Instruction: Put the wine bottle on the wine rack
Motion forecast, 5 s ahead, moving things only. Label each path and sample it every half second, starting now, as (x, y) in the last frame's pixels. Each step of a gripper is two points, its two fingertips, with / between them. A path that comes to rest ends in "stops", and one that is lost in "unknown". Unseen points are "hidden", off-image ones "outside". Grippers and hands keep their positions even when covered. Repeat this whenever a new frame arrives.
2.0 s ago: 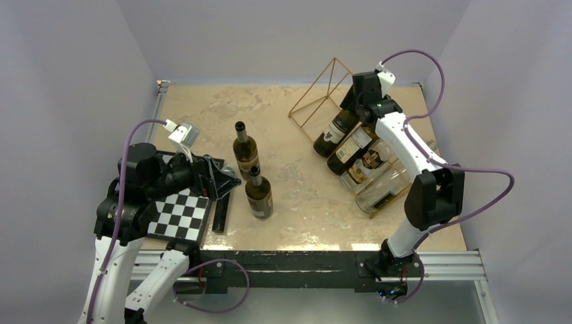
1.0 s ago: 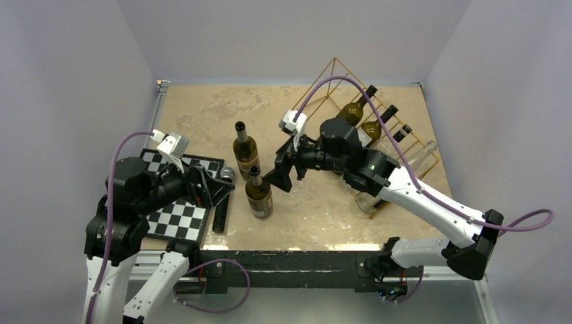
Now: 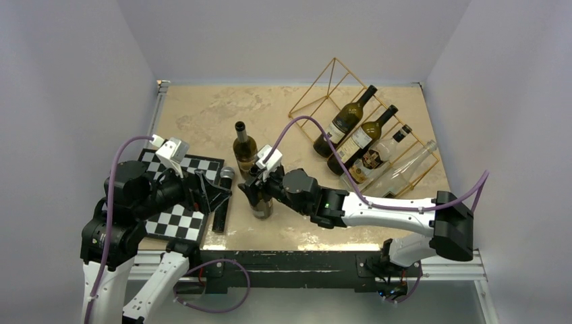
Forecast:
green wine bottle with silver neck: (259, 194) (257, 196) (269, 183) (299, 122) (303, 106) (302, 106) (308, 107) (313, 107) (314, 108) (318, 109) (324, 109)
robot's left gripper: (209, 180)/(231, 191) (208, 180)/(230, 190) (207, 180)/(230, 190) (207, 181)/(230, 191) (212, 178)/(234, 188) (216, 176)/(237, 185) (221, 175)/(240, 184) stops
robot's right gripper: (239, 184)/(255, 168) (246, 177)/(253, 171) (255, 165)/(262, 159) (300, 88)/(309, 85) (300, 72)/(309, 71) (303, 76)/(311, 76) (308, 76)/(316, 76) (319, 73)/(326, 75) (320, 76)/(327, 78) (329, 78)/(336, 81) (341, 81)/(347, 85)

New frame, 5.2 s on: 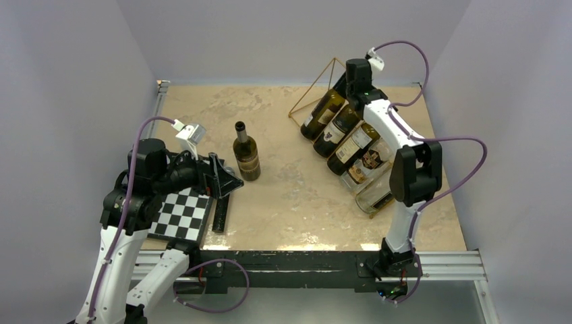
green wine bottle with brown label: (247, 155) (247, 155) (247, 155) (247, 155) (247, 155) (247, 155) (248, 147) (253, 119) (276, 95) (295, 98) (295, 96)
robot's left gripper: (224, 173)/(243, 181) (224, 174)/(243, 181) (226, 159)/(246, 166) (221, 129)/(245, 137) (231, 131)/(249, 140) (239, 127)/(247, 132) (240, 127)/(248, 130) (244, 80)/(253, 84) (280, 68)/(287, 71) (298, 67)/(305, 70) (300, 68)/(307, 72)
robot's right gripper: (339, 85)/(347, 90) (333, 82)/(349, 95) (345, 77)/(363, 90) (342, 128)/(352, 131) (343, 163)/(352, 165) (343, 174)/(350, 176) (345, 176)/(352, 178) (350, 178)/(357, 181) (349, 180)/(356, 183) (348, 179)/(354, 182) (345, 183)/(350, 185)

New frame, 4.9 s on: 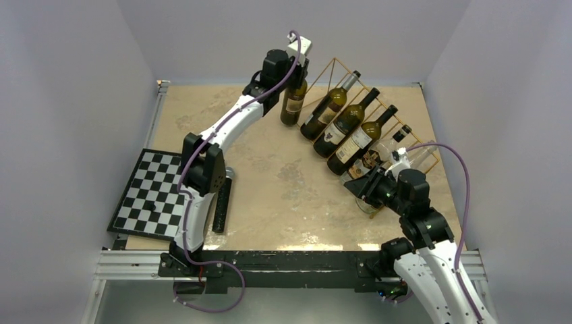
green wine bottle with brown label: (294, 97) (299, 96) (303, 96) (305, 95) (313, 96) stops
robot's left gripper: (299, 68)/(306, 72) (307, 66)/(314, 70) (314, 67)/(320, 72) (317, 67)/(323, 71) (325, 75)/(334, 81) (325, 79)/(336, 86) (322, 80)/(340, 91) (284, 70)/(308, 79) (221, 124)/(250, 125) (184, 158)/(215, 163) (170, 154)/(202, 162)
robot's right gripper: (345, 183)/(350, 186) (344, 182)/(349, 185) (344, 183)/(349, 185) (343, 184)/(349, 187) (343, 184)/(349, 187) (344, 184)/(349, 187) (344, 183)/(350, 187) (345, 166)/(365, 172) (394, 164)/(425, 173) (436, 188)/(470, 202) (439, 197)/(472, 209)

